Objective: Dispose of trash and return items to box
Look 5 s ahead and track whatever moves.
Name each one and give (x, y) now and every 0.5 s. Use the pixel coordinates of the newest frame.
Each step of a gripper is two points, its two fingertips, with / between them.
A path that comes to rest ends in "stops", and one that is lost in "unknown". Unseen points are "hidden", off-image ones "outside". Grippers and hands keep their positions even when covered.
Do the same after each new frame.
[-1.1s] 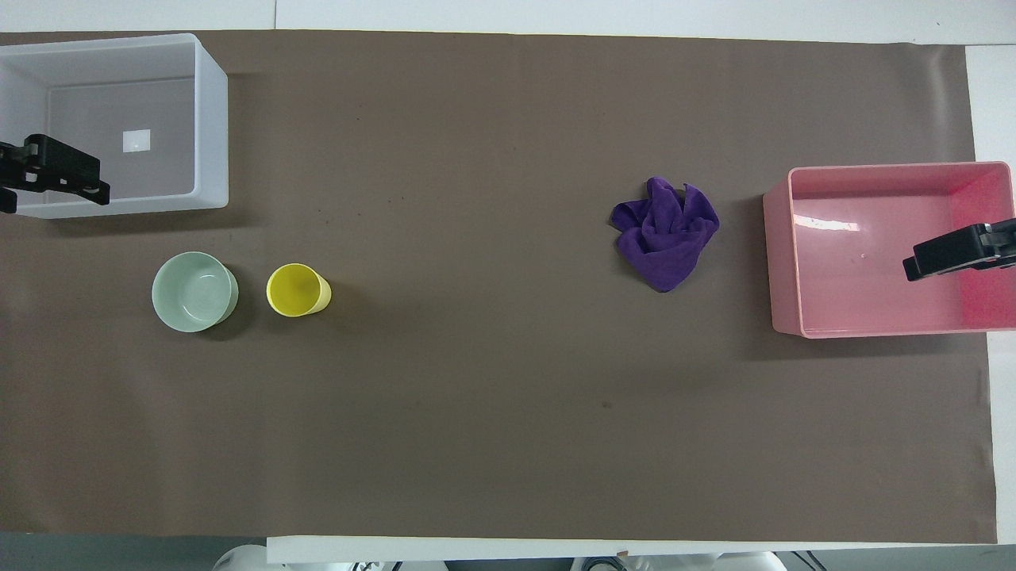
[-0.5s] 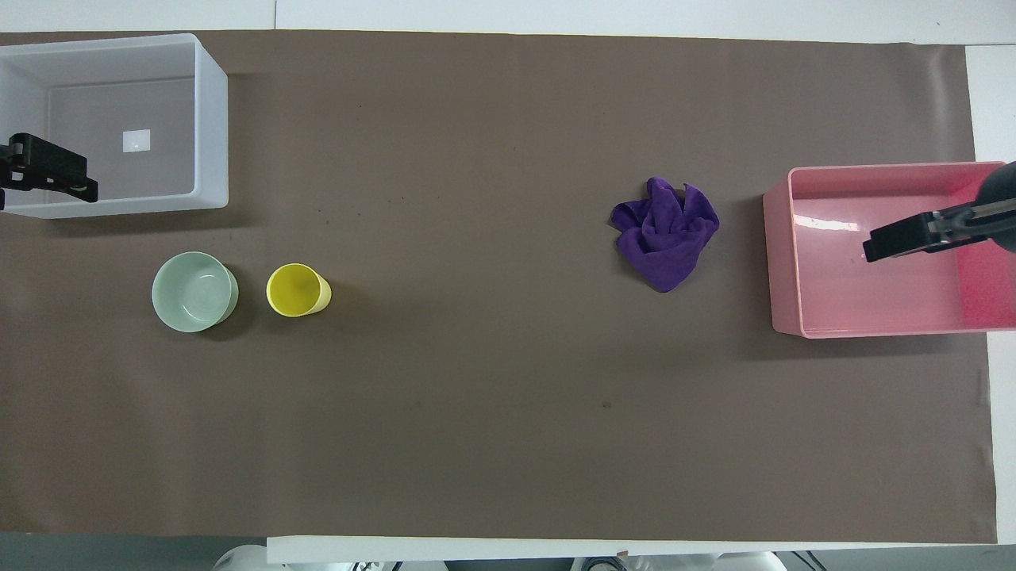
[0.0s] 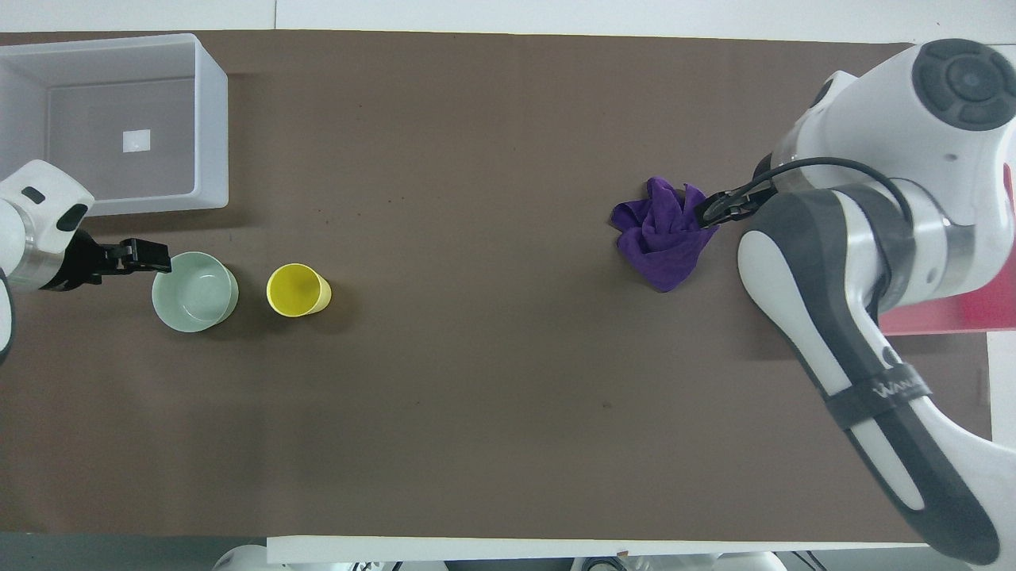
pale green bowl: (195, 292) (195, 292) (196, 280) (128, 191) (139, 139) (153, 136) stops
yellow cup: (299, 290) (299, 290) (299, 290) (299, 290) (299, 290) (299, 290) (299, 290) (299, 290) (284, 257) (245, 183) (109, 112)
purple cloth: (665, 233) (665, 233) (664, 232) (675, 231) (746, 226) (858, 234) (891, 260) (875, 280) (860, 284) stops
robot's left gripper: (151, 254)/(83, 265) (185, 293)/(137, 302) (159, 288)/(156, 289) (65, 204)/(63, 205) (110, 148)/(109, 149) (98, 107)/(68, 127) (232, 219)/(169, 244) (276, 285)/(224, 305) (265, 291)/(262, 293) (217, 198)/(215, 200) (70, 125)/(69, 127)
robot's right gripper: (775, 203)/(711, 220) (724, 219)/(669, 237) (697, 236)/(673, 244) (697, 226)/(692, 228) (767, 213)/(761, 215) (912, 225)/(905, 226) (953, 255)/(947, 257) (913, 276)/(905, 278) (938, 265)/(887, 275) (920, 247)/(846, 255) (964, 255)/(880, 263)

